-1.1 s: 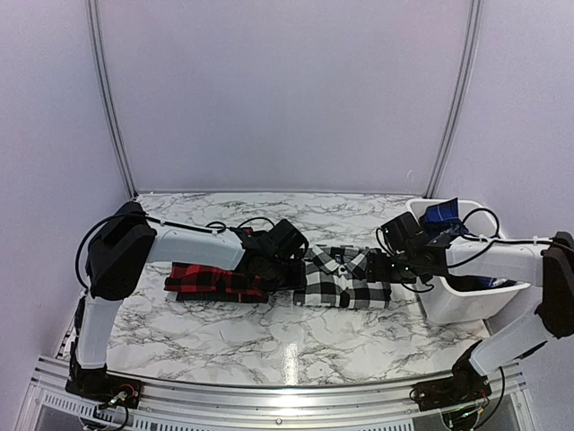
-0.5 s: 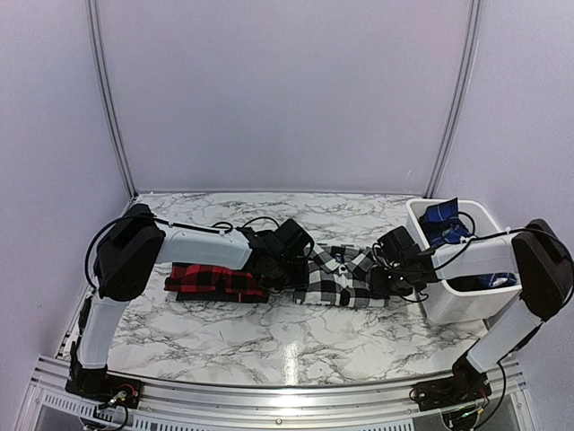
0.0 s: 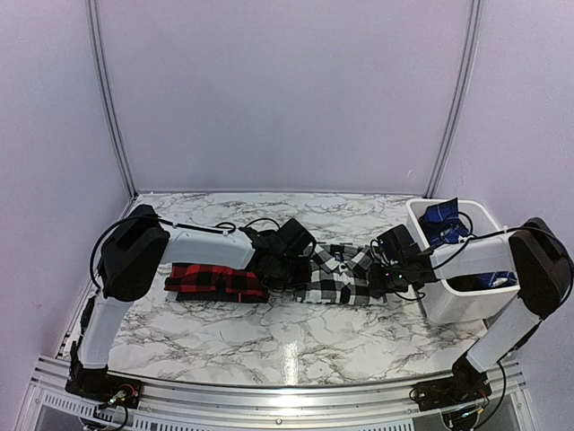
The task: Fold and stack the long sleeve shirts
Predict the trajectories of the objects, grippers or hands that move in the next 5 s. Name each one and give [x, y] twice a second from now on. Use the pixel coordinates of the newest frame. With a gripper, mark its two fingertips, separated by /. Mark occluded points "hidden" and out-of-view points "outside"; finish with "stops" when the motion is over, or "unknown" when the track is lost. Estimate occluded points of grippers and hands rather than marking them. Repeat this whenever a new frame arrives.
black and white plaid shirt: [341, 274] [340, 264] [313, 235] [245, 230] [218, 247] [216, 256] [216, 257] [216, 257] [216, 257] [227, 250] [263, 225]
red and black plaid shirt: [221, 265] [221, 265] [221, 265] [221, 265] [221, 265] [221, 265] [221, 265] [221, 265] [221, 265] [230, 260] [264, 235]
dark folded shirt: [223, 274] [223, 274] [223, 274] [223, 274] [223, 274] [223, 274] [223, 274] [223, 274] [223, 274] [231, 268] [265, 243]
robot's left gripper: [304, 283]/[304, 283] [307, 268]/[307, 268] [291, 227]/[291, 227] [212, 222]/[212, 222] [177, 248]/[177, 248] [176, 266]/[176, 266] [156, 255]/[179, 245] [163, 298]/[190, 288] [176, 315]/[206, 310] [191, 294]/[219, 291] [223, 267]/[250, 264]
robot's right gripper: [374, 283]/[374, 283] [375, 267]/[375, 267] [353, 232]/[353, 232] [279, 224]/[279, 224] [249, 245]/[249, 245] [250, 268]/[263, 268] [250, 250]/[281, 249] [271, 245]/[306, 241] [292, 245]/[327, 242] [302, 243]/[338, 241] [316, 237]/[351, 236]

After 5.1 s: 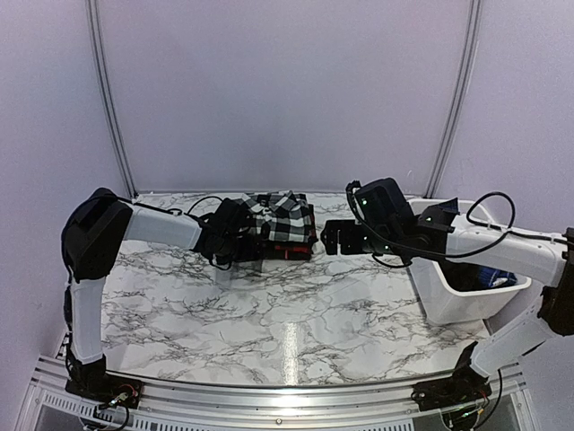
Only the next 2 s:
black and white plaid shirt: [273, 217] [295, 199] [300, 195] stops
red and black plaid shirt: [274, 228] [295, 210] [300, 205] stops
dark folded shirt: [274, 236] [296, 218] [300, 213] stops
robot's left gripper: [236, 257]/[262, 253] [262, 235]/[286, 229] [271, 230]/[293, 222] [242, 221]/[270, 214] [215, 233]/[248, 229]
robot's right gripper: [323, 236]/[358, 235] [333, 240]/[369, 239] [340, 239]/[376, 238] [341, 235]/[377, 234] [354, 221]/[391, 226]

